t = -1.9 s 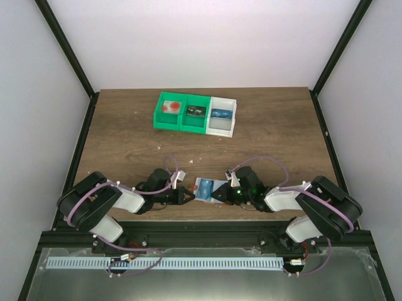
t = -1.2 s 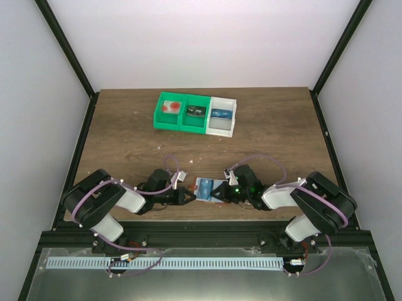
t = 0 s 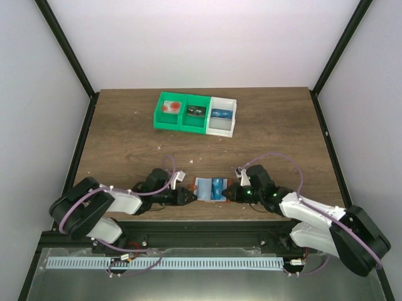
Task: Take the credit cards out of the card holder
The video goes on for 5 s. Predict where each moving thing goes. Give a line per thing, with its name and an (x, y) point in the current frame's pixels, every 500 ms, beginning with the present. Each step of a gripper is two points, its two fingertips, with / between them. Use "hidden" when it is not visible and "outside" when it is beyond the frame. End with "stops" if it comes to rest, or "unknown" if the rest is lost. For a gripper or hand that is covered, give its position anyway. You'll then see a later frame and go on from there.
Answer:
blue credit card: (217, 189) (210, 193) (205, 196) (203, 197) (203, 195) (198, 178) (193, 162) (189, 160) (187, 159) (196, 148) (211, 132)
robot's left gripper: (193, 198)/(197, 197) (195, 177)/(202, 180) (189, 186)/(192, 188) (193, 191)/(194, 192) (195, 189)/(195, 189) (188, 173)/(188, 173) (182, 162)/(182, 162) (177, 162)/(177, 162) (176, 161)/(176, 161) (176, 165)/(176, 160) (170, 155)/(183, 155)
robot's right gripper: (223, 193)/(223, 193) (217, 189)/(217, 189) (214, 199)/(214, 199) (212, 199)/(212, 199) (212, 199)/(213, 198) (214, 179)/(217, 182) (201, 163)/(203, 166) (197, 165)/(198, 168) (196, 167)/(196, 167) (197, 163)/(197, 163) (221, 134)/(221, 134)

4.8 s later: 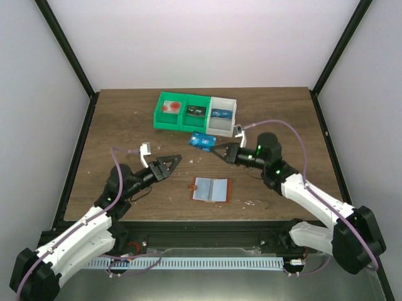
blue credit card: (202, 141) (220, 122) (225, 111) (226, 110) (224, 111) stops
robot's left gripper: (176, 160)/(181, 157) (162, 157)/(179, 160) (155, 158)/(173, 163) (154, 158)/(172, 164) (154, 158)/(171, 164) (154, 158)/(172, 164) (154, 158)/(172, 164) (154, 158)/(172, 164) (162, 163)/(178, 168) (178, 172)/(189, 175) (190, 188)/(199, 189)
robot's right gripper: (211, 148)/(211, 148) (228, 127)/(228, 127) (230, 113)/(230, 113) (229, 111)/(229, 111) (227, 112)/(227, 112) (227, 109)/(227, 110) (226, 108)/(227, 109) (226, 104)/(227, 106) (231, 107)/(236, 111) (222, 153)/(228, 155) (209, 183)/(216, 185)

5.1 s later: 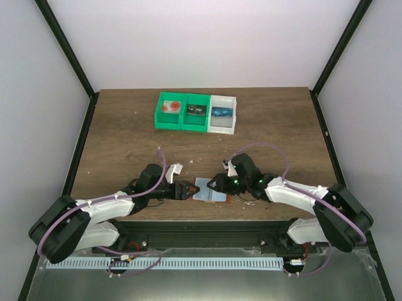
brown card holder with clear sleeves: (210, 189) (211, 190) (211, 191) (209, 193) (206, 195) (205, 196) stops
robot's left gripper: (190, 189)/(199, 189) (186, 190)/(194, 188) (186, 192)/(194, 189) (190, 192)/(198, 190) (194, 192)/(201, 190) (193, 195)/(201, 192) (195, 195)/(202, 191) (199, 194)/(204, 190) (196, 190)/(202, 187) (190, 194)/(198, 190) (190, 194)/(198, 191)
robot's right gripper: (207, 185)/(214, 187) (203, 189)/(210, 190) (207, 191)/(209, 191) (207, 194)/(208, 194) (205, 197)/(206, 197) (204, 197)/(205, 197) (203, 198)/(204, 198) (203, 198)/(205, 198) (205, 196)/(209, 197) (200, 199)/(205, 199) (204, 201)/(204, 201)

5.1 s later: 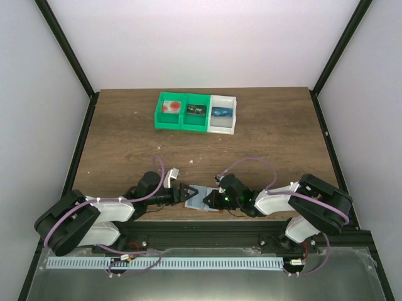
robot's left gripper: (190, 195)/(198, 191) (190, 195)/(198, 192) (191, 198)/(199, 194) (194, 197)/(201, 192) (200, 194)/(207, 190) (206, 194)/(212, 190) (198, 193)/(205, 189) (193, 191)/(203, 189) (191, 195)/(201, 192) (194, 196)/(204, 193) (200, 198)/(208, 194)
robot's right gripper: (204, 201)/(204, 201) (203, 201)/(203, 201) (203, 201)/(203, 201) (202, 201)/(204, 201) (203, 195)/(209, 196) (222, 185)/(228, 187) (221, 186)/(227, 188) (218, 189)/(225, 191) (212, 195)/(220, 197) (212, 197)/(218, 198) (213, 198)/(217, 198)

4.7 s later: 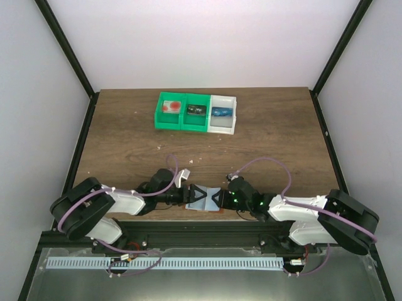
robot's left gripper: (198, 197)/(207, 194) (203, 196)/(211, 193) (209, 199)/(216, 196) (197, 189)/(205, 186) (189, 199)/(200, 195) (192, 200)/(202, 196) (193, 200)/(204, 196) (195, 201)/(205, 197) (198, 199)/(206, 195) (201, 199)/(209, 195) (210, 198)/(217, 194)
robot's right gripper: (212, 197)/(217, 198) (214, 198)/(217, 199) (218, 190)/(225, 192) (221, 192)/(224, 193) (211, 197)/(212, 197) (211, 199)/(213, 199) stops

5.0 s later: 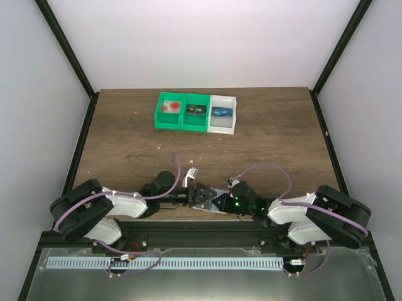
robot's left gripper: (210, 198)/(217, 194) (213, 200)/(220, 195) (212, 200)/(221, 195) (208, 199)/(212, 198) (208, 202)/(212, 201) (209, 202)/(212, 201) (209, 202)/(212, 201) (209, 201)/(212, 200) (211, 201)/(214, 201) (211, 201)/(213, 200) (210, 198)/(214, 197)
robot's right gripper: (213, 201)/(214, 201) (219, 194)/(221, 195) (227, 190)/(230, 191) (224, 198)/(228, 199) (220, 195)/(223, 196) (219, 197)/(222, 198) stops

